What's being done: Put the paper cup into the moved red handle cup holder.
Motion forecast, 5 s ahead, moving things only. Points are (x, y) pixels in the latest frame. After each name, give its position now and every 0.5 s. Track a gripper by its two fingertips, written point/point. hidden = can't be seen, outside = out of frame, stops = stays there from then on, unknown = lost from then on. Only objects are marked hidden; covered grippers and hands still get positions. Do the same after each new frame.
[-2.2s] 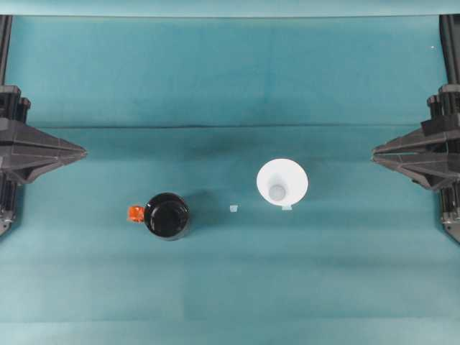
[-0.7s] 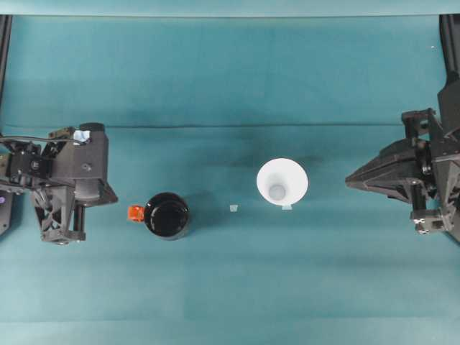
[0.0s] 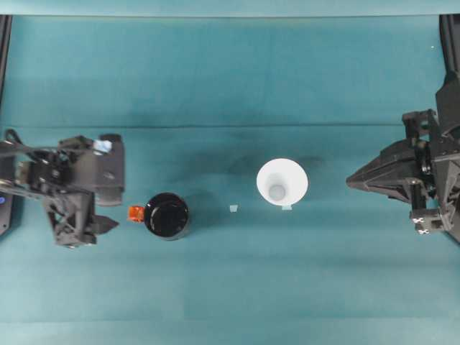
black cup holder with red handle: (164, 216) (164, 216) (164, 216) (170, 214) (183, 210) (205, 202) (226, 193) (230, 200) (228, 206) stops
robot's left gripper: (120, 183)/(118, 229) (141, 191)/(139, 236) (145, 194)/(144, 237) (145, 209)/(145, 222) (165, 207)/(165, 221) (207, 208)/(206, 221) (208, 186)/(208, 198) (206, 200)/(206, 213) (206, 200)/(206, 213) (209, 186)/(206, 229) (188, 181)/(184, 224)

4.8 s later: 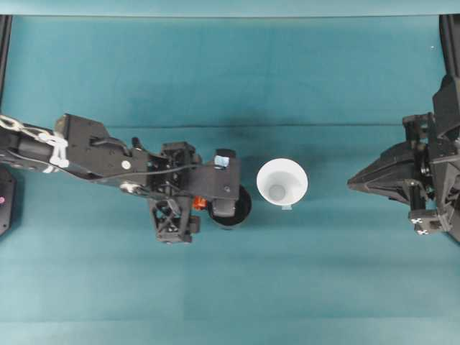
white paper cup: (282, 182) (282, 182) (282, 182) (282, 182) (282, 182) (282, 182) (282, 182) (283, 182) (285, 177) (271, 174) (257, 172)
robot's left gripper: (204, 186)/(202, 228) (157, 174)/(152, 220) (121, 172)/(115, 219) (119, 172)/(113, 219) (118, 172)/(112, 219) (118, 172)/(113, 219) (118, 173)/(113, 219) (121, 173)/(116, 219) stops
robot's right gripper: (352, 182)/(352, 181) (352, 181)/(352, 180) (347, 167)/(347, 166) (307, 172)/(317, 148) (281, 172)/(296, 128) (273, 178)/(276, 133) (277, 180)/(278, 136) (280, 180)/(282, 138) (281, 164)/(281, 161) (286, 166)/(286, 166) (276, 148)/(276, 148)

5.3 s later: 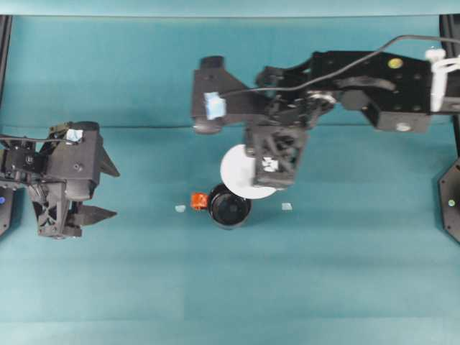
white paper cup: (250, 171) (228, 191) (228, 200) (229, 204) stops
robot's right gripper: (244, 148)/(244, 148) (222, 169)/(222, 169) (223, 180)/(223, 180) (227, 184)/(227, 184) (226, 185)/(226, 182) (227, 207)/(229, 165) (231, 196)/(232, 151) (261, 183)/(261, 133) (286, 176)/(287, 125) (319, 170)/(321, 117) (317, 172)/(319, 119)

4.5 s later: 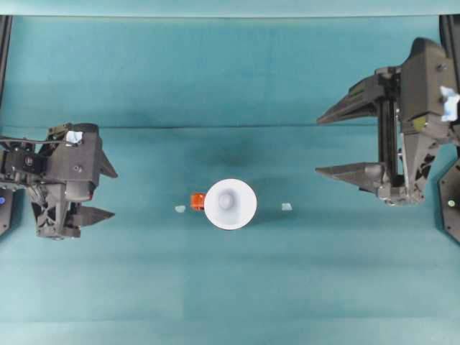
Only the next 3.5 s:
robot's right gripper: (319, 170)/(321, 117) (318, 172)/(319, 119) (318, 173)/(319, 121) (319, 175)/(320, 123) stops

